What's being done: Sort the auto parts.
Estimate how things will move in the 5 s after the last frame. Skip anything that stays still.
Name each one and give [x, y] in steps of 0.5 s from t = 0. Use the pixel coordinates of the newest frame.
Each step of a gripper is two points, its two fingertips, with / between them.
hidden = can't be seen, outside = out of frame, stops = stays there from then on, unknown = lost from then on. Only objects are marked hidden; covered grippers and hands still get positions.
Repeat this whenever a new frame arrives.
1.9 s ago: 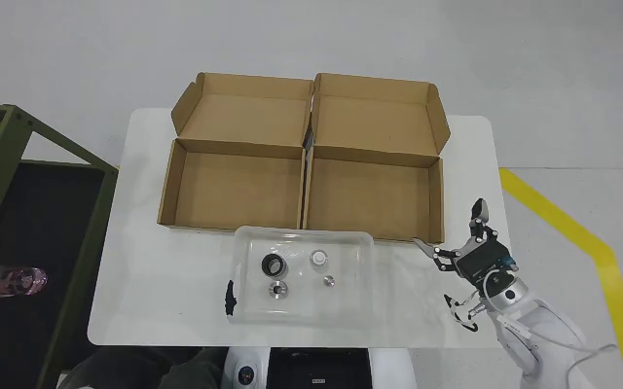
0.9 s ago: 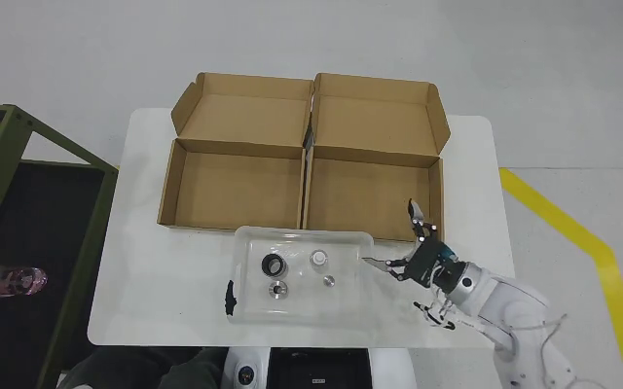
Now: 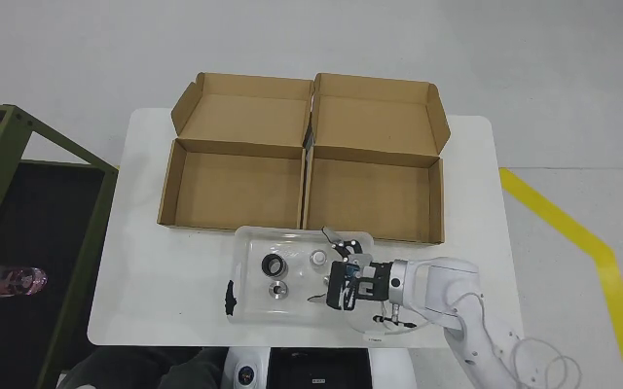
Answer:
small white bottle: [319, 260] [319, 260] [319, 260] [316, 260] [307, 262] [308, 246] [318, 218] [327, 191] [329, 180] [331, 176] [332, 175]
robot's right gripper: [310, 303]/[321, 231] [306, 311]/[314, 241] [309, 300]/[318, 239] [308, 273]/[313, 249] [297, 273]/[299, 254] [294, 264]/[298, 243] [304, 233]/[310, 211] [318, 198]/[326, 179] [321, 186]/[329, 169] [324, 179]/[331, 165] [321, 185]/[336, 158]

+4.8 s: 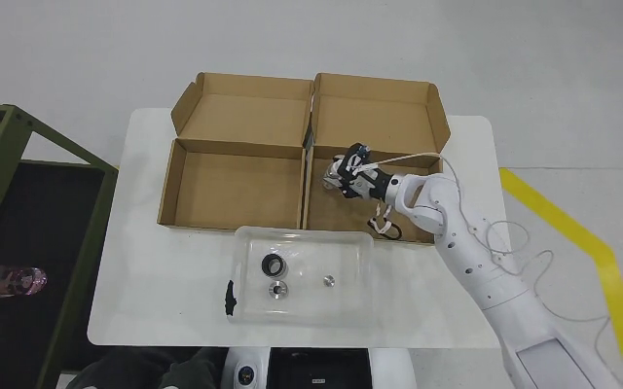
small silver metal part: [329, 281] [329, 281] [329, 281] [329, 281] [329, 281] [329, 281] [329, 281] [329, 281] [318, 272] [304, 254] [312, 228]
robot's right gripper: [325, 178]/[332, 165] [319, 192]/[347, 141] [312, 222]/[336, 156] [305, 271]/[317, 198] [310, 310]/[313, 238] [321, 317]/[320, 250] [328, 309]/[327, 249] [325, 287]/[324, 275] [310, 281]/[310, 273] [295, 256]/[296, 248] [303, 230]/[305, 221]

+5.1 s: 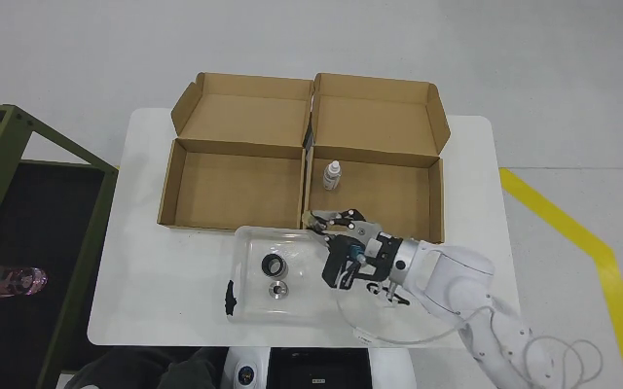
small silver metal part: [314, 223] [337, 204] [348, 193] [359, 181] hidden hidden hidden hidden [352, 181] stops
robot's right gripper: [308, 225]/[311, 216] [329, 207]/[333, 199] [341, 192]/[345, 185] [352, 181]/[356, 174] [353, 183]/[356, 177] [349, 186]/[352, 180] [343, 190]/[351, 174] [342, 191]/[353, 168] [315, 228]/[324, 196] [290, 256]/[294, 221] [272, 279]/[273, 243]

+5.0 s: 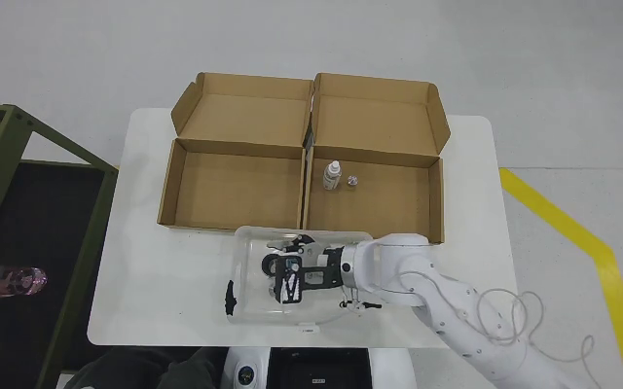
black cylindrical sleeve: [274, 265] [274, 265] [274, 265] [274, 265] [268, 265] [260, 263] [255, 256] [254, 242] [252, 208] [256, 188] [264, 179]
robot's right gripper: [272, 279]/[273, 243] [268, 285]/[267, 250] [269, 282]/[269, 242] [268, 280]/[268, 245] [265, 278]/[265, 250] [256, 280]/[255, 250] [252, 276]/[251, 244] [251, 259]/[250, 225] [248, 224]/[249, 191] [250, 206]/[253, 175] [259, 191]/[264, 162]

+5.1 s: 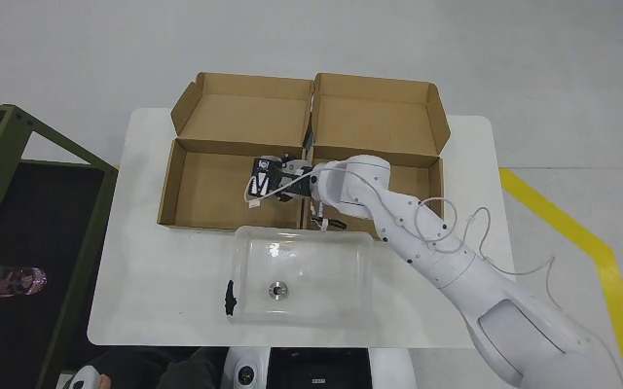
black cylindrical sleeve: [266, 177] hidden hidden hidden [277, 172] stops
robot's right gripper: [261, 189]/[266, 162] [269, 186]/[274, 161] [269, 187]/[275, 160] [260, 191]/[269, 147] [249, 217]/[256, 166] [253, 256]/[256, 202] [263, 292]/[262, 240] [273, 308]/[270, 259] [273, 309]/[270, 266] [271, 304]/[268, 272] [265, 296]/[263, 277]

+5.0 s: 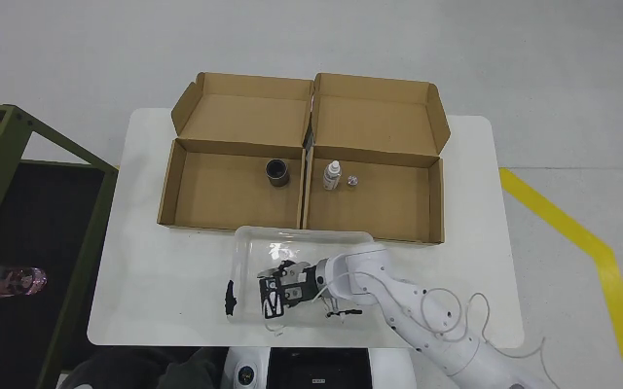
silver metal flange ring: [272, 286] [263, 273] [257, 256] [258, 223] [258, 197] hidden hidden hidden hidden hidden [274, 199]
robot's right gripper: [265, 296]/[263, 277] [258, 286]/[256, 265] [249, 269]/[247, 247] [246, 236]/[246, 214] [250, 209]/[251, 188] [255, 207]/[258, 189] [260, 211]/[263, 194] [262, 216]/[266, 192] [251, 210]/[254, 181] [243, 207]/[248, 174] [272, 220]/[281, 184]

